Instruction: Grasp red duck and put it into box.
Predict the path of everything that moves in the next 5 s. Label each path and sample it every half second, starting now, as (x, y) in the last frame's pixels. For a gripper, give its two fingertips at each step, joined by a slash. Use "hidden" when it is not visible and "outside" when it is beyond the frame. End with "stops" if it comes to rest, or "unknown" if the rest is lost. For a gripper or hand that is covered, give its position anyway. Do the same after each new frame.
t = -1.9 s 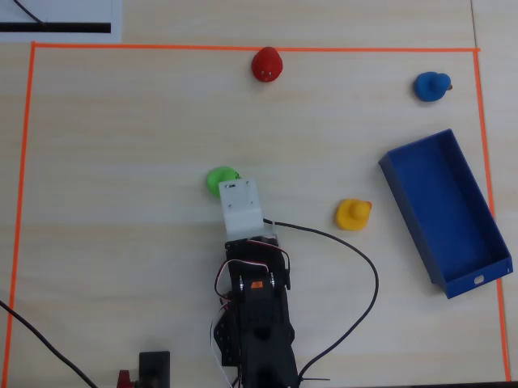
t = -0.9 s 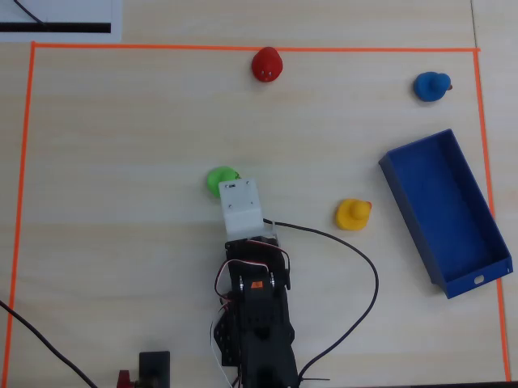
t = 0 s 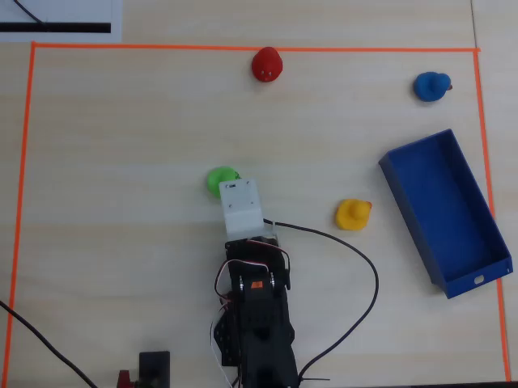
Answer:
gripper: (251, 243)/(251, 243) (251, 243)/(250, 243) (251, 242)/(251, 242) (252, 216)/(252, 216) (243, 75)/(242, 75) (238, 81)/(217, 78) (254, 73)/(230, 68) (280, 58)/(253, 50) (280, 61)/(249, 53) (275, 60)/(245, 54) (274, 61)/(269, 60)

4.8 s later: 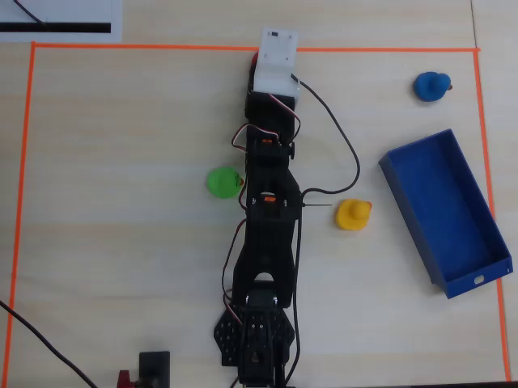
red duck: (266, 65) (270, 70) (346, 66) hidden hidden hidden (410, 163) stops
gripper: (275, 61)/(268, 59) (278, 64)/(273, 62) (362, 68)/(358, 63) (477, 140)/(474, 135) (445, 189)/(442, 184) (447, 189)/(443, 180) (449, 188)/(443, 172) (448, 150)/(448, 150) (285, 183)/(285, 183) (249, 225)/(249, 225) (242, 231)/(242, 231)

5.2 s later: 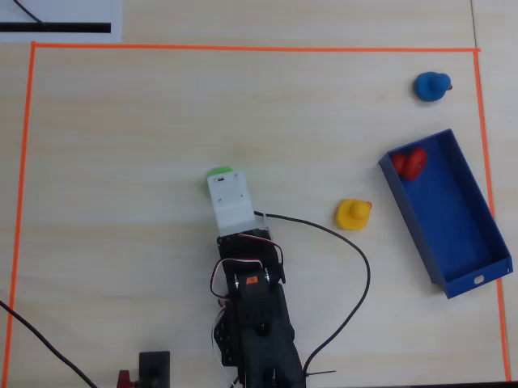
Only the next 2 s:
gripper: (242, 230)/(242, 230) (248, 233)/(248, 233) (251, 242)/(251, 242) stops

